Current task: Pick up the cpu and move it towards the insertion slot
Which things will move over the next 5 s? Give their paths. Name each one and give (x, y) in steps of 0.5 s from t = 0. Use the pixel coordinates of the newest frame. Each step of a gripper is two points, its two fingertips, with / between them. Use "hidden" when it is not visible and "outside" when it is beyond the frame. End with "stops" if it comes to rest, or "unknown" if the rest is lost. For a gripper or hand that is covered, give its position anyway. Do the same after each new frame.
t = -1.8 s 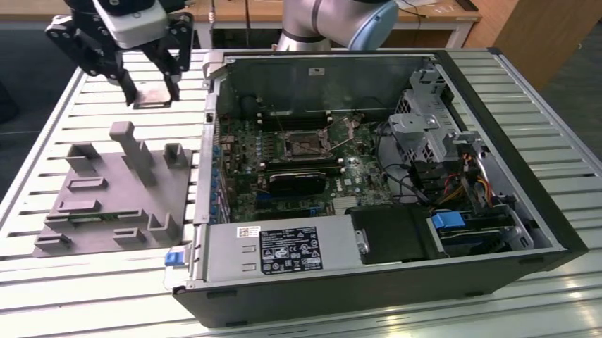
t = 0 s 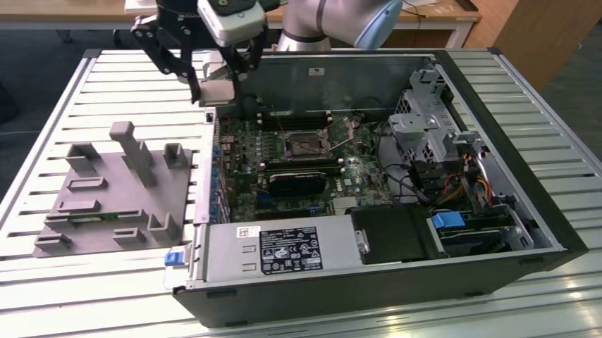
silver square CPU: (216, 92) (233, 92) (249, 91) (269, 91) (287, 90) (302, 90) (316, 90) (328, 88) (331, 86) (332, 83) (333, 80)
gripper: (238, 94)/(203, 96) (255, 93)/(221, 95) (273, 93)/(239, 95) (291, 92)/(258, 94) (307, 92)/(274, 94) (320, 92)/(287, 93) (332, 91)/(300, 93) (344, 91)/(312, 92) (350, 89)/(319, 90) (351, 85)/(321, 87) (351, 82)/(321, 83)

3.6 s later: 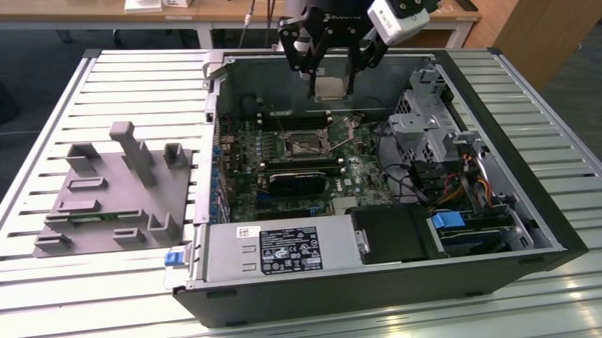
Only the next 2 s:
silver square CPU: (330, 88) (331, 85) (332, 82) (333, 80) (334, 77)
gripper: (346, 90)/(314, 92) (350, 88)/(319, 90) (351, 85)/(321, 86) (351, 81)/(321, 83) (349, 77)/(320, 79)

